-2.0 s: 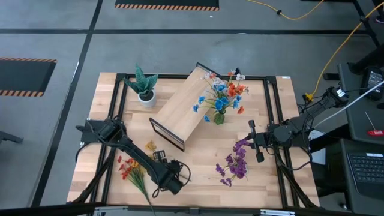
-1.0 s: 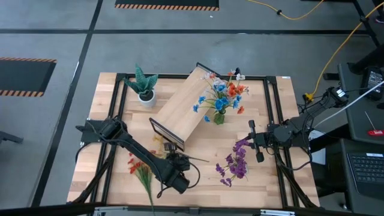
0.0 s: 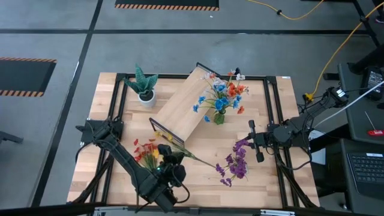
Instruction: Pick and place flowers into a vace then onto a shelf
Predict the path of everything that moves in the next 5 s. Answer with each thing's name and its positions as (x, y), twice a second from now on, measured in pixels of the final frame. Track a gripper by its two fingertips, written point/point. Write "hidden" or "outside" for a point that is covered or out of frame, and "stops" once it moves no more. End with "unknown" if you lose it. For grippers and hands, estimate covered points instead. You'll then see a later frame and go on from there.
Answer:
yellow flower bunch: (176, 148) (178, 140) (184, 128) (188, 122) (188, 120) (189, 120) (189, 119) stops
robot's left gripper: (183, 153)/(184, 153) (188, 146)/(188, 146) (195, 136)/(195, 136) (198, 132)/(198, 132) (198, 129)/(198, 129) stops
robot's right gripper: (236, 144)/(236, 143) (237, 144)/(237, 143) (239, 143)/(239, 142) (228, 141)/(227, 138) (214, 145)/(213, 138) (205, 146)/(204, 139) (204, 148)/(203, 141) (212, 149)/(211, 142) (209, 142)/(208, 135) (205, 145)/(204, 138) (205, 147)/(204, 140)

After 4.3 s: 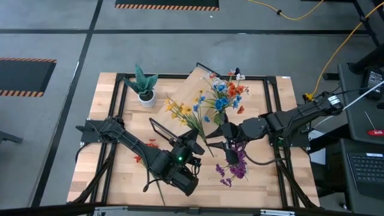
yellow flower bunch: (189, 118) (189, 117) (189, 116) (190, 115) (190, 119) (199, 118) (208, 116) (219, 119) (232, 123) (245, 128) (255, 131)
robot's left gripper: (198, 127)/(198, 127) (198, 127)/(198, 127) (198, 127)/(198, 127) (198, 125)/(198, 125) (199, 129)/(198, 129) (196, 144)/(194, 144) (185, 153)/(185, 155) (184, 154)/(184, 154) (203, 169)/(203, 169) (198, 175)/(198, 175) (193, 167)/(193, 167)
robot's right gripper: (206, 145)/(205, 138) (205, 145)/(204, 138) (202, 144)/(201, 137) (200, 142)/(199, 135) (200, 138)/(200, 138) (199, 136)/(199, 136) (209, 128)/(209, 128) (224, 127)/(224, 127) (230, 128)/(230, 128) (237, 135)/(237, 135) (243, 146)/(243, 146)

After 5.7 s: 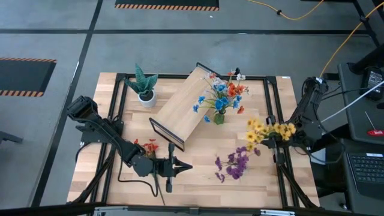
yellow flower bunch: (268, 134) (270, 142) (273, 150) (268, 157) (258, 163) (255, 162) stops
purple flower bunch: (236, 164) (235, 165) (235, 165) (235, 166) (235, 166) (234, 164) (234, 162) (234, 161) (234, 159) (234, 158) (233, 156)
robot's right gripper: (254, 141)/(254, 141) (263, 152)/(263, 152) (263, 161)/(263, 161) (254, 166)/(254, 166) (248, 169)/(248, 168) (246, 168)/(246, 168) (243, 166)/(243, 166) (242, 168)/(242, 167) (244, 172)/(241, 166) (245, 171)/(241, 164) (242, 169)/(239, 161)

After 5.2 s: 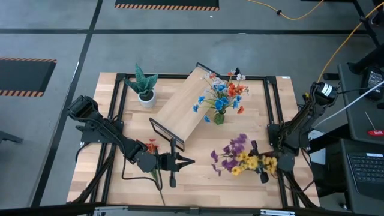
yellow flower bunch: (253, 163) (251, 163) (251, 162) (253, 158) (253, 155) (252, 154) (251, 156) (250, 155) (241, 158) (238, 158) (237, 157)
purple flower bunch: (232, 156) (230, 155) (232, 155) (233, 153) (233, 152) (233, 151) (232, 150) (232, 149) (229, 146) (227, 145) (226, 143)
robot's right gripper: (241, 168)/(239, 161) (241, 169)/(239, 161) (242, 169)/(240, 161) (245, 167)/(242, 159) (246, 168)/(243, 160) (243, 162)/(243, 159) (244, 163)/(243, 160) (243, 167)/(241, 157) (239, 169)/(237, 157) (232, 168)/(231, 156) (233, 166)/(233, 154)

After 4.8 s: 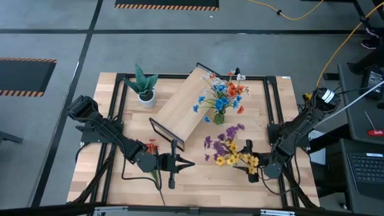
yellow flower bunch: (237, 158) (236, 155) (238, 155) (240, 154) (243, 154) (246, 154) (247, 153) stops
purple flower bunch: (226, 144) (227, 141) (229, 141) (232, 140) (234, 140) (234, 140) (232, 139) stops
robot's right gripper: (233, 167)/(233, 155) (233, 164)/(234, 153) (235, 166)/(235, 155) (239, 167)/(238, 156) (240, 167)/(239, 155) (243, 166)/(242, 155) (244, 164)/(244, 152) (247, 162)/(246, 150) (253, 154)/(253, 143) (261, 159)/(260, 147) (277, 184)/(270, 171)

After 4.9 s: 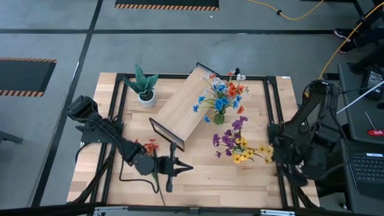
robot's left gripper: (193, 168)/(193, 168) (193, 166)/(193, 166) (191, 163)/(191, 163) (189, 166)/(189, 166) (163, 177)/(163, 177) (163, 176)/(164, 177) (161, 178)/(167, 181) (157, 183)/(163, 185) (156, 184)/(162, 186) stops
robot's right gripper: (273, 176)/(269, 163) (267, 180)/(260, 166) (257, 171)/(252, 156) (247, 162)/(244, 146) (245, 158)/(243, 144) (248, 166)/(244, 151) (245, 160)/(242, 146) stops

